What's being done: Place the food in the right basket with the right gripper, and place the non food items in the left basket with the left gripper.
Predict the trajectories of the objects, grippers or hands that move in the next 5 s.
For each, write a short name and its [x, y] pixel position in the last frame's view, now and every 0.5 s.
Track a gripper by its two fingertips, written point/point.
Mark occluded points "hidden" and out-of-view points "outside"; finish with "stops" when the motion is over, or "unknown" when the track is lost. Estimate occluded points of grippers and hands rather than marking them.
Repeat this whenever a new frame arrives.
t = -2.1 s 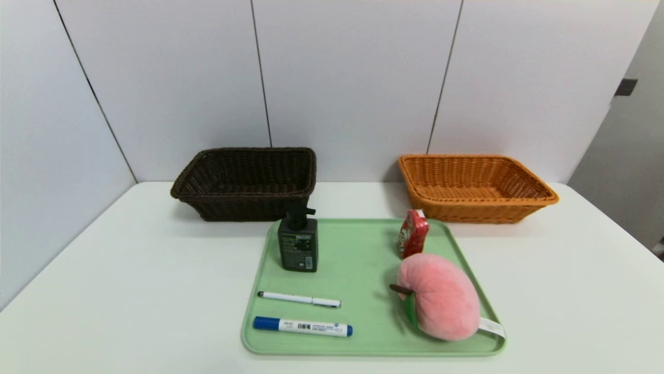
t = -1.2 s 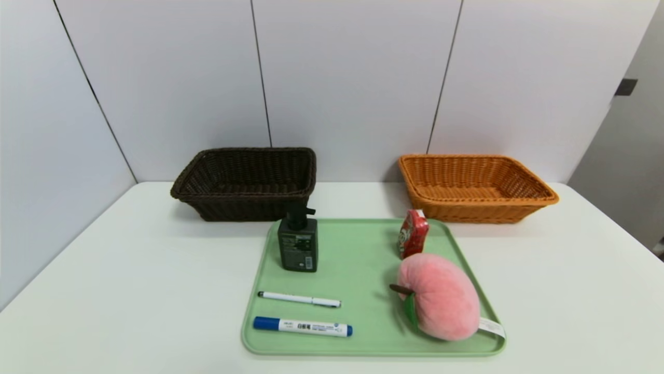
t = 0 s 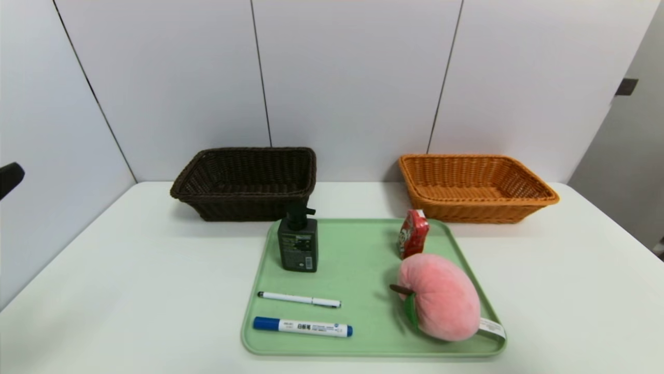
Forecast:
pink plush peach: [439, 297] [439, 297] [439, 297] [439, 297] [439, 297] [439, 297] [439, 295] [439, 292] [439, 289] [439, 282] [458, 232]
robot's left gripper: outside/[20, 168] [20, 136]/[85, 141] [61, 163]/[122, 170] [59, 161]/[120, 169] [51, 155]/[114, 165] [50, 158]/[113, 168] stops
robot's right gripper: outside [633, 180]/outside [531, 219]/[558, 179] [493, 253]/[516, 215] [444, 283]/[462, 241] [427, 299]/[444, 256] [427, 315]/[443, 271] [422, 316]/[437, 277] [425, 307]/[433, 287] [425, 291]/[433, 272] [444, 247]/[450, 226]

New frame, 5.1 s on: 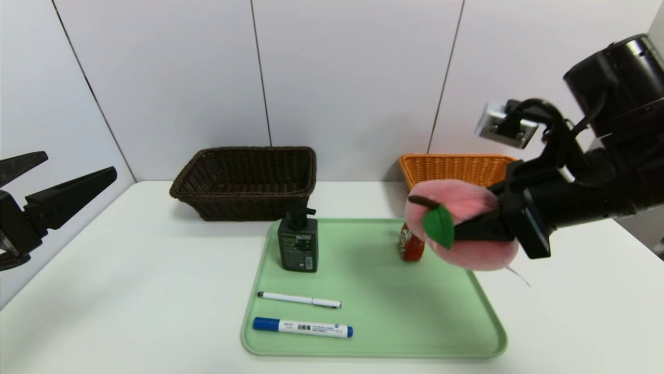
pink plush peach: [461, 224] [478, 197] [496, 169] [509, 149] [502, 161] [497, 169] [496, 172] [495, 173] [495, 171] [483, 177] [471, 182]
robot's left gripper: [48, 161]/[111, 172] [42, 162]/[106, 173] [39, 166]/[104, 177] [40, 172]/[105, 184] [40, 177]/[104, 190] [39, 177]/[104, 189] [37, 173]/[102, 186] stops
robot's right gripper: [448, 232]/[455, 212] [496, 139]/[509, 130] [493, 130]/[509, 123] [499, 148]/[515, 143] [491, 162]/[506, 157] [484, 170]/[499, 165] [480, 175]/[501, 167] [478, 172]/[508, 161] [478, 173]/[511, 160] [477, 177]/[512, 163] [475, 163]/[511, 149]

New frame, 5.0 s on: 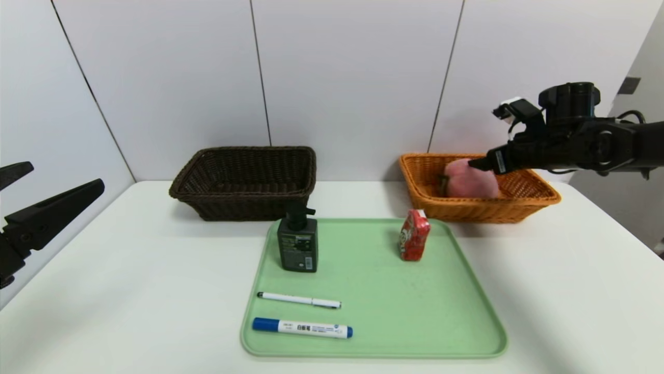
robot's left gripper: [34, 172]/[99, 185] [35, 173]/[100, 186] [38, 180]/[103, 192] [38, 186]/[102, 200] [34, 196]/[99, 211] [30, 198]/[96, 213] [33, 203]/[98, 219] stops
robot's right gripper: [475, 163]/[511, 149] [462, 140]/[499, 122] [432, 170]/[469, 143] [453, 237]/[491, 199] [456, 275]/[495, 236] [434, 267]/[475, 234] [403, 249]/[449, 227] [396, 258]/[442, 238] [399, 251]/[446, 234] [397, 235]/[445, 222] [402, 239]/[441, 229]

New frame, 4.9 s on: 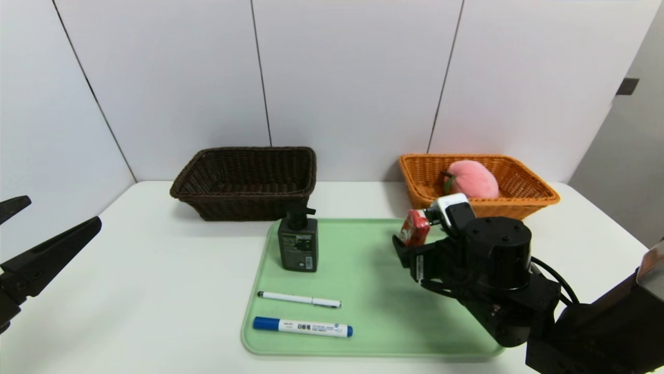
red drink carton: [414, 235] [415, 235] [410, 232] [403, 235] [380, 238] stops
robot's left gripper: [33, 206]/[98, 222] [33, 206]/[98, 222] [31, 206]/[97, 222] [32, 207]/[97, 224] [34, 210]/[98, 226] [33, 210]/[98, 226] [30, 213]/[96, 230] [26, 214]/[91, 231] [24, 216]/[89, 234] [23, 223]/[89, 241] [29, 223]/[92, 243]
robot's right gripper: [399, 239]/[444, 228] [418, 239]/[424, 237] [417, 241]/[419, 241] [418, 249]/[419, 248] [419, 243]/[420, 243] [417, 243]/[422, 242] [401, 247]/[433, 236] [393, 247]/[435, 231] [386, 229]/[430, 206] [411, 197]/[444, 163] [419, 196]/[437, 153]

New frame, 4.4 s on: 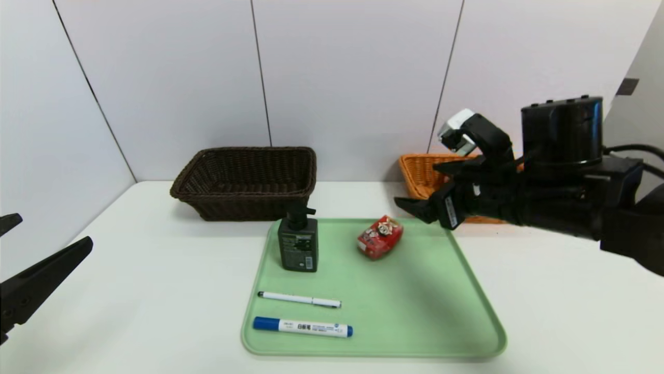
robot's left gripper: [24, 223]/[89, 241] [29, 223]/[92, 243] [33, 224]/[94, 245] [42, 226]/[99, 252] [50, 228]/[103, 259] [48, 227]/[100, 260] [46, 218]/[98, 251] [46, 219]/[98, 252] [48, 221]/[100, 254] [51, 222]/[102, 254] [56, 224]/[107, 254]
robot's right gripper: [401, 202]/[439, 171] [422, 197]/[443, 155] [392, 199]/[404, 153] [401, 224]/[397, 175] [386, 229]/[382, 209] [378, 216]/[377, 215] [378, 226]/[374, 200] [388, 245]/[376, 206] [395, 255]/[379, 212] [394, 263]/[377, 219] [392, 268]/[375, 225]

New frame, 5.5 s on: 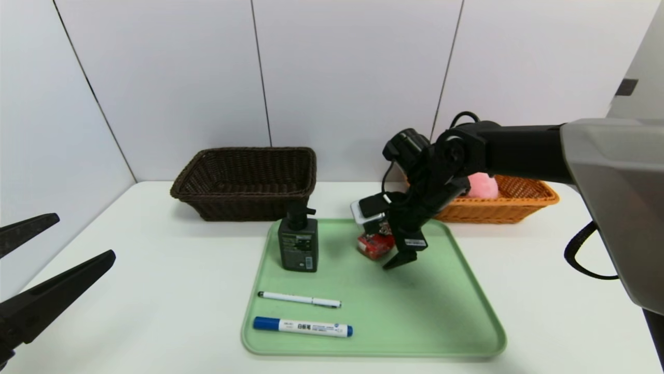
red drink carton: [380, 238] [380, 238] [381, 237] [380, 231] [379, 208] [395, 168] [418, 122] [440, 126] [461, 137] [453, 157] [440, 179]
robot's left gripper: [60, 222]/[110, 253] [59, 221]/[110, 252] [60, 222]/[111, 253] [62, 223]/[112, 253] [70, 229]/[119, 259] [73, 235]/[122, 265] [73, 239]/[122, 270] [72, 237]/[121, 268] [73, 232]/[122, 261] [73, 225]/[122, 254] [72, 224]/[122, 253]
robot's right gripper: [390, 271]/[373, 229] [389, 272]/[373, 229] [385, 261]/[377, 240] [385, 255]/[379, 239] [374, 222]/[371, 209] [384, 185]/[384, 172] [408, 124]/[413, 113] [458, 109]/[465, 99] [459, 132]/[465, 123] [444, 151]/[454, 134] [426, 156]/[443, 129]

